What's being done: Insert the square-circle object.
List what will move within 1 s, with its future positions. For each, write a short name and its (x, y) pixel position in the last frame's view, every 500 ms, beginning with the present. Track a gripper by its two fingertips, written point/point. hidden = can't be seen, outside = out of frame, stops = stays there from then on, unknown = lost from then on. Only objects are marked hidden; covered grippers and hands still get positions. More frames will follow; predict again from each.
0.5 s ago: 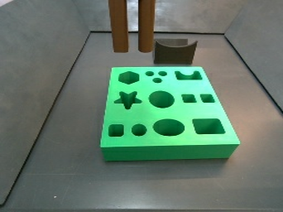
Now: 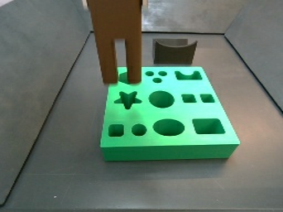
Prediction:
brown square-circle peg: (119, 29) (127, 74) (129, 89)
robot gripper: (86, 9)/(145, 8) (100, 65)/(155, 65) (100, 80)/(158, 80)

